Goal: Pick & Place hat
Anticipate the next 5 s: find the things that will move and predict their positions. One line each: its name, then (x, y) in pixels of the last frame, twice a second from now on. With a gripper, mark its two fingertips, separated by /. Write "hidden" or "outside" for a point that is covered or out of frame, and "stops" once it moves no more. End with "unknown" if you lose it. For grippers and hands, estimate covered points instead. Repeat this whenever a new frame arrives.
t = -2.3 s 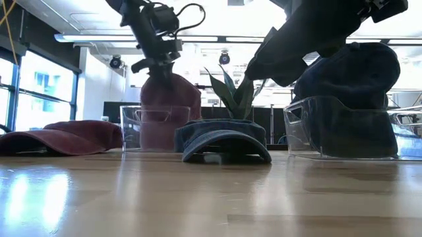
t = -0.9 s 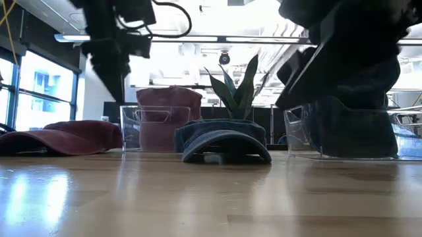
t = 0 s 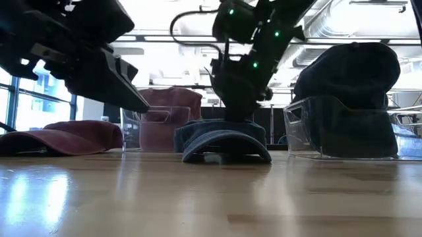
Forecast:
blue denim cap: (222, 141) (223, 145) (223, 145) (223, 124) (223, 104) (250, 110) (280, 101) (286, 100) (277, 105) (270, 99) (254, 105)
robot's left gripper: (148, 96)/(148, 96) (141, 80)/(141, 80) (145, 79)/(145, 79) (143, 83)/(142, 83) outside outside (219, 25)/(218, 25) (214, 57)/(214, 56) (238, 32)/(237, 32) outside outside
robot's right gripper: (226, 126)/(230, 125) (220, 98)/(219, 101) (247, 122)/(240, 113) (251, 139)/(250, 138) (236, 47)/(235, 47) outside outside outside outside outside outside/(274, 40)

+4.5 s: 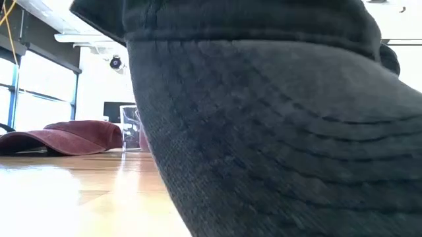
blue denim cap: (270, 99) (254, 105) (255, 106) (257, 109) (259, 109) (268, 109) (277, 109) (283, 101) (294, 91) (231, 84) (231, 84)
robot's left gripper: outside outside outside outside outside outside outside (231, 0)/outside outside outside outside
robot's right gripper: outside outside/(274, 40) outside/(230, 24) outside/(251, 7) outside outside outside outside outside outside outside

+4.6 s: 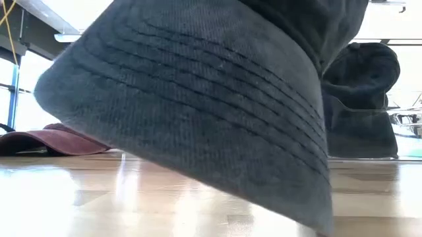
blue denim cap: (214, 82) (235, 85) (256, 88) (292, 93) (326, 109) (325, 108) (318, 103) (312, 96) (307, 89) (314, 109) (319, 111)

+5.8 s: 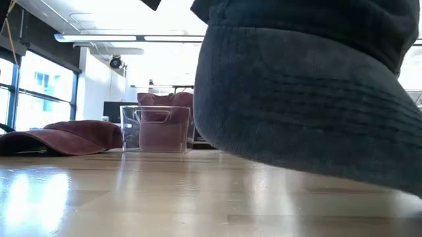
blue denim cap: (313, 79) (311, 79) (320, 74) (356, 53) (340, 53) (328, 54) (334, 63) (340, 72) (347, 68) (351, 62) (347, 76)
dark navy cap: hidden hidden (348, 99) (348, 99) (349, 102) (350, 104) (352, 106) (354, 108) stops
robot's left gripper: outside outside outside (192, 44)/(186, 42) (175, 80)/(172, 81) (177, 80)/(174, 81) (177, 80)/(175, 80) (173, 74)/(170, 75) (182, 63)/(179, 64) (186, 60)/(184, 60) (184, 62)/(181, 63)
robot's right gripper: outside outside outside outside (325, 0)/(325, 0) (315, 19)/(315, 19) (326, 12)/(326, 12) (337, 22)/(336, 21) (369, 23)/(369, 23) (391, 5)/(391, 5) (385, 48)/(385, 48)

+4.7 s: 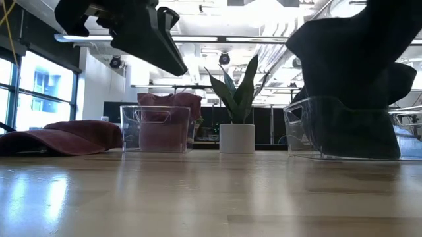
blue denim cap: (346, 71) (348, 79) (356, 88) (362, 92) (362, 91) (361, 92) (359, 90) (358, 82) (358, 79) (360, 86) (363, 90)
robot's left gripper: (186, 60)/(183, 61) (189, 58)/(187, 59) (218, 47)/(218, 47) (224, 40)/(223, 39) (224, 38)/(223, 37) (225, 36)/(224, 35) (224, 34)/(222, 33) (224, 34)/(222, 33) (222, 32)/(220, 30) stops
robot's right gripper: (378, 20)/(378, 20) (360, 45)/(360, 45) (386, 55)/(386, 55) (377, 63)/(377, 63) (386, 63)/(386, 63) (363, 64)/(363, 64) (379, 53)/(375, 56) (364, 50)/(357, 53) (381, 26)/(371, 39) (406, 48)/(402, 51) (410, 54)/(410, 54)

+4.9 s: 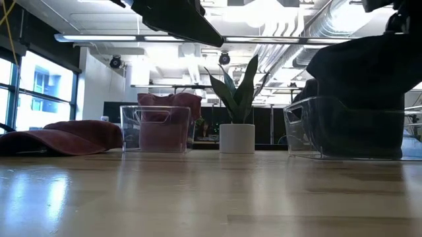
maroon cap: (63, 138) (63, 138) (63, 138) (63, 138) (63, 138) (67, 139) (86, 142) (95, 144) (90, 144) (101, 134) (132, 116)
robot's left gripper: (221, 32)/(219, 30) (222, 32)/(220, 30) (213, 17)/(211, 16) (127, 18)/(123, 18) (63, 79)/(64, 81) (74, 117)/(74, 117) (98, 124)/(98, 124) (146, 76)/(146, 76) (176, 61)/(175, 60) (175, 50)/(170, 44) outside
robot's right gripper: (417, 51)/(417, 51) (396, 60)/(394, 61) (357, 20)/(352, 31) (306, 55)/(298, 63) (211, 122)/(210, 121) (208, 120)/(207, 119) (211, 120)/(209, 120) (201, 119)/(206, 127) (178, 128)/(191, 145) (178, 127)/(179, 127) (194, 27)/(194, 27)

